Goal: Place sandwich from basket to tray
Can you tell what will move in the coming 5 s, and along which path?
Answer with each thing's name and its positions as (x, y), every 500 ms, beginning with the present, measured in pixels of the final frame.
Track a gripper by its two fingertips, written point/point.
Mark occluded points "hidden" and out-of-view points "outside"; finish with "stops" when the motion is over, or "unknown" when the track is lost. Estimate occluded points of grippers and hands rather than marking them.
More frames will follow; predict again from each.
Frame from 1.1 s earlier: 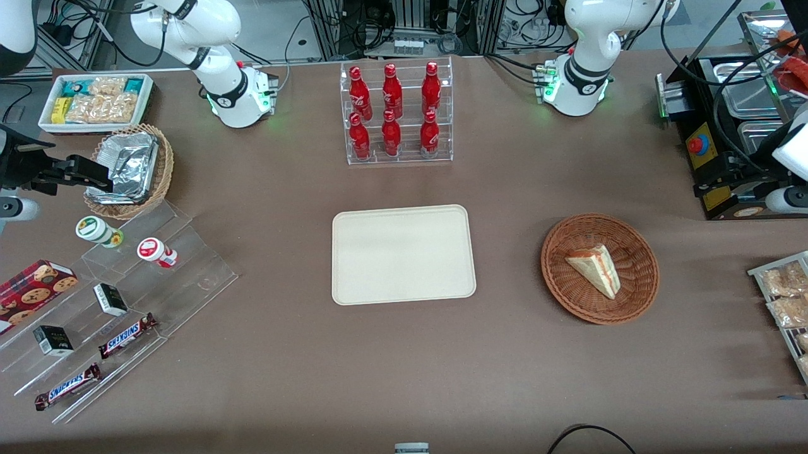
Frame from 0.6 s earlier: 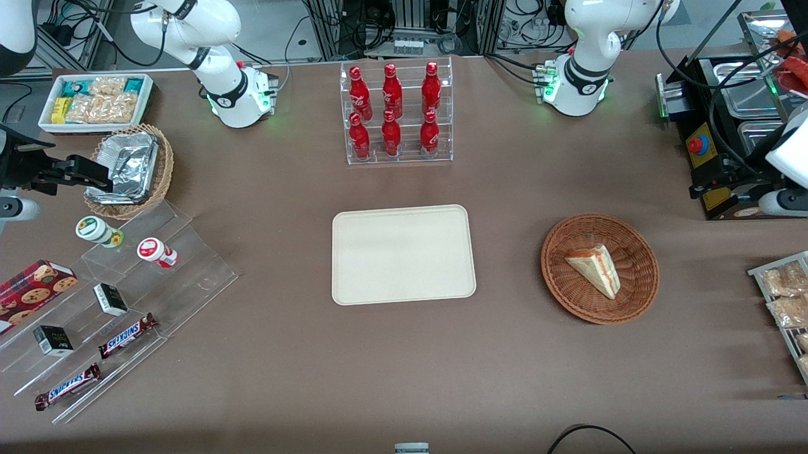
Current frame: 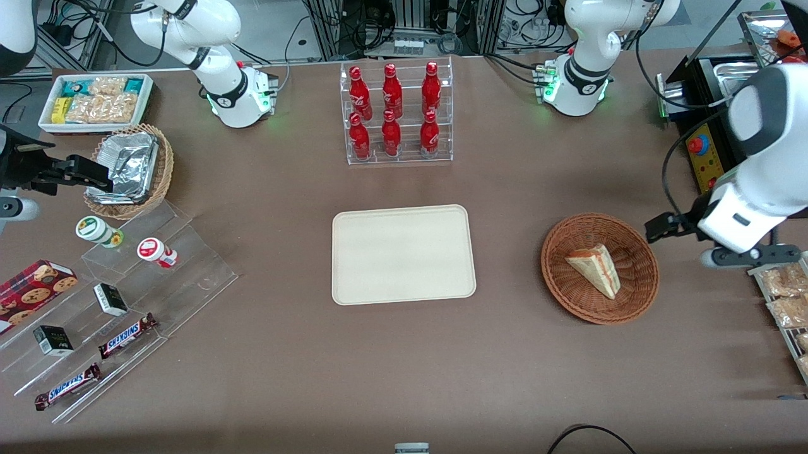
triangular sandwich: (596, 270) (596, 270) (596, 270) (596, 270) (596, 270) (596, 270) (597, 268) (595, 257) (555, 256) (507, 257) (468, 263)
gripper: (650, 239)/(695, 236) (609, 266)/(641, 250) (594, 259)/(623, 242) (588, 259)/(616, 242) (584, 261)/(611, 245) (586, 263)/(603, 252) (592, 260)/(600, 255) (595, 243)/(601, 240) (555, 236)/(562, 234) (504, 237)/(511, 235) (462, 242)/(469, 241)

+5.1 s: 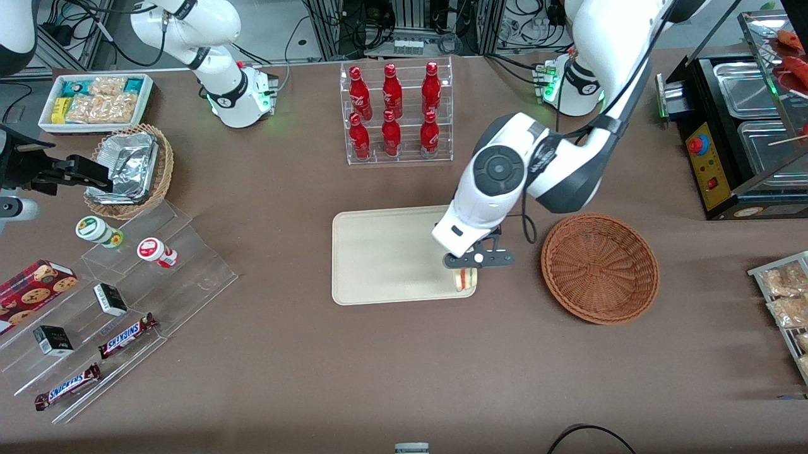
triangular sandwich: (463, 264) (438, 269) (421, 266) (413, 260) (409, 256) stops
gripper: (459, 242)/(466, 241) (435, 250)/(441, 250) (418, 249)/(424, 250) (411, 244)/(416, 244) (409, 241)/(414, 242) (403, 236)/(410, 237) (394, 238)/(423, 239) (408, 245)/(447, 243) (460, 244)/(502, 234) (519, 243)/(565, 232) (586, 227)/(635, 220)

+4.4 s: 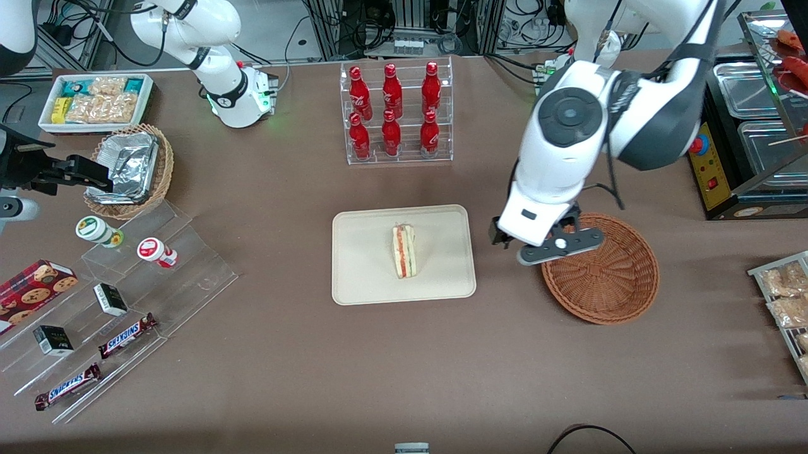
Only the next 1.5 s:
gripper: (506, 245)/(550, 233) (564, 232)/(611, 224) (634, 216)/(685, 211) (665, 183)/(718, 181)

